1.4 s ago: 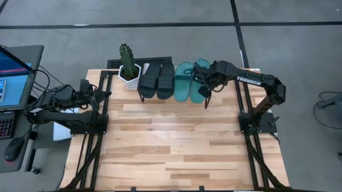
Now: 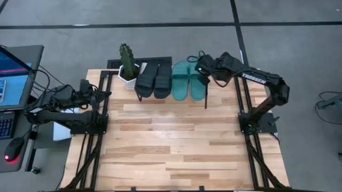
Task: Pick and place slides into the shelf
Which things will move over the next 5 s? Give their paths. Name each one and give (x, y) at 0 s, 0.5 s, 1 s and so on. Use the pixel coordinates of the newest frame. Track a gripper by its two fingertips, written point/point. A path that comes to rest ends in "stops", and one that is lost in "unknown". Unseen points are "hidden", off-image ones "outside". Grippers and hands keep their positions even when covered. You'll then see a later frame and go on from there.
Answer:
robot's left gripper: (112, 93)/(112, 93) (112, 93)/(112, 93) (112, 93)/(112, 93) (112, 93)/(112, 93) (112, 93)/(112, 93) (112, 93)/(112, 93) (112, 93)/(112, 93) (112, 93)/(112, 93) (109, 86)/(109, 86) (122, 100)/(122, 100) (131, 107)/(131, 107)
robot's right gripper: (212, 67)/(212, 67) (198, 65)/(198, 65) (192, 72)/(192, 72) (193, 70)/(193, 70) (198, 65)/(198, 65) (196, 99)/(196, 99) (207, 115)/(207, 115) (208, 117)/(208, 117) stops

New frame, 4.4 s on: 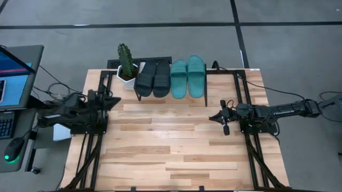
robot's left gripper: (121, 97)/(121, 97) (130, 105)/(130, 105) (134, 110)/(134, 110) stops

